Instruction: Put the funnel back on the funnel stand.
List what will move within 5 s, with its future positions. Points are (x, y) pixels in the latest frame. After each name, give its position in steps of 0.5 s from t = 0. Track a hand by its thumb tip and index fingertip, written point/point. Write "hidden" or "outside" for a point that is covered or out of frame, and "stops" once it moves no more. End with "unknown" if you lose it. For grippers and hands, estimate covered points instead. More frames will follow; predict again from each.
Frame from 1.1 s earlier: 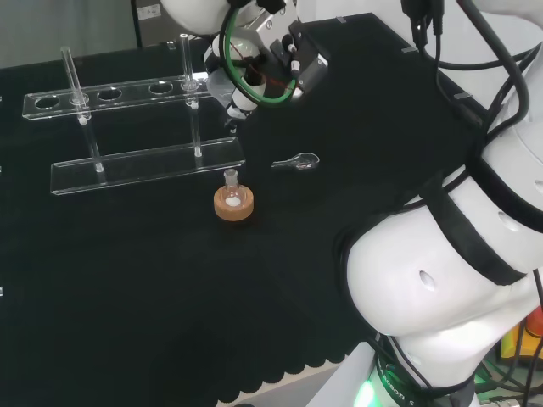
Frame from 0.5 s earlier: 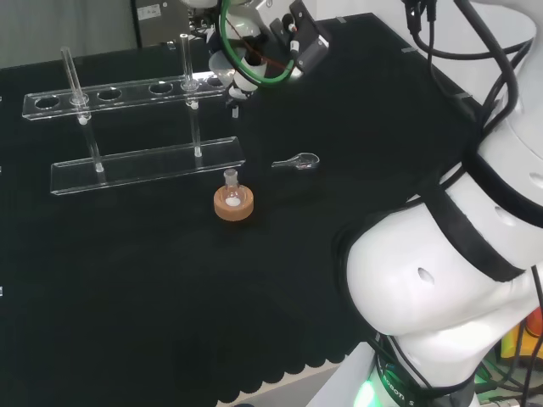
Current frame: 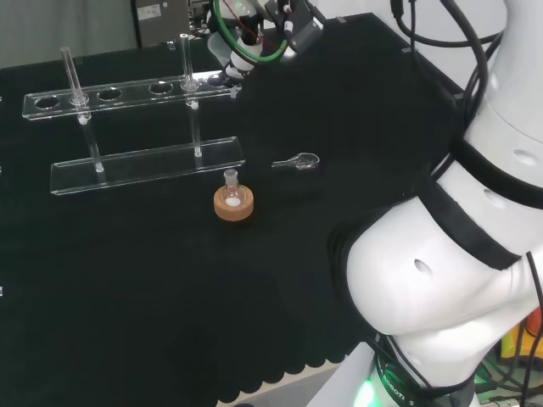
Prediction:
translucent plastic funnel: (228, 58) (225, 35) (223, 29) (222, 33) (221, 34) (220, 35) (215, 35) (210, 34) (213, 32) (215, 33) (214, 36)
five-fingered robot hand: (228, 82)/(238, 70) (223, 56)/(234, 45) (221, 50)/(231, 38) (220, 54)/(231, 43) (218, 55)/(231, 43) (216, 55)/(231, 44) (210, 55)/(226, 45) stops

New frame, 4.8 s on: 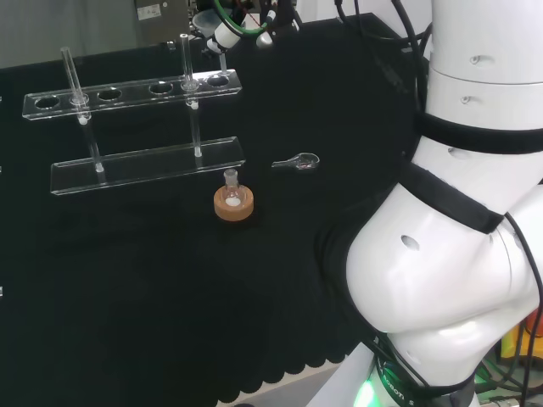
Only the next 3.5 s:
translucent plastic funnel: (215, 35) (213, 38) (213, 42) (213, 47) (215, 59) (218, 75) stops
five-fingered robot hand: (207, 53)/(225, 43) (206, 54)/(224, 46) (205, 58)/(223, 49) (206, 62)/(224, 53) (207, 67)/(227, 55) (207, 72)/(234, 54) (208, 69)/(239, 49) (217, 57)/(247, 38)

